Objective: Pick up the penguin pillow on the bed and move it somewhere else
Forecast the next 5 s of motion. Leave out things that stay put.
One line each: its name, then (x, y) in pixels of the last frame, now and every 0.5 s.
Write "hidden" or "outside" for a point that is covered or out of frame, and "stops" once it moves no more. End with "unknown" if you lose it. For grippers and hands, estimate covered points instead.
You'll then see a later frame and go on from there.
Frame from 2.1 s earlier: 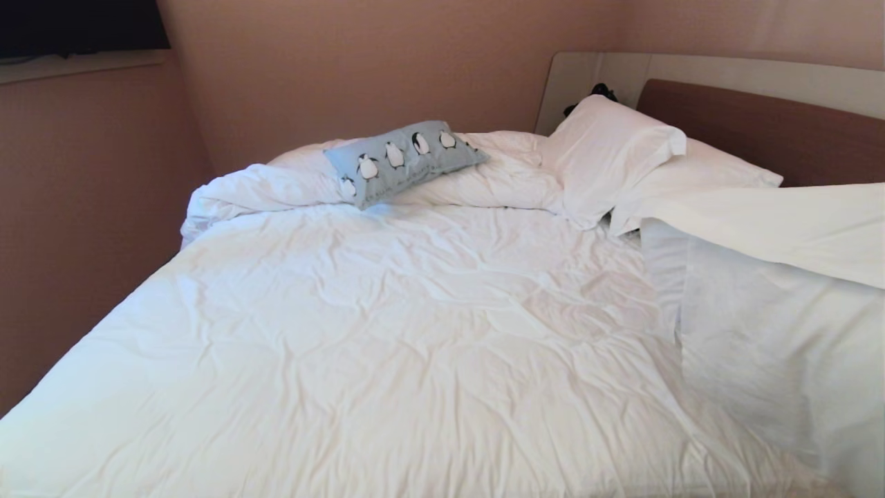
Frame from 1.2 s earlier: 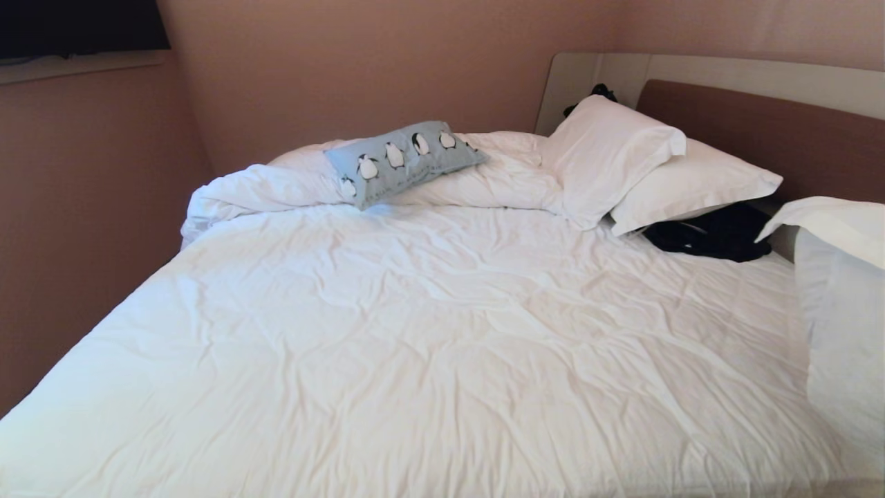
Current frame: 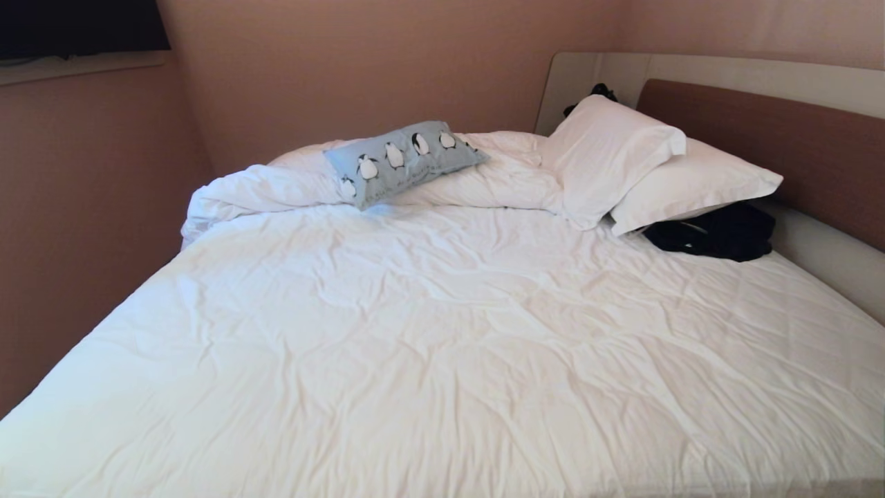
large white pillow: hidden (874, 219) (867, 246) (871, 260) hidden hidden hidden hidden hidden hidden hidden

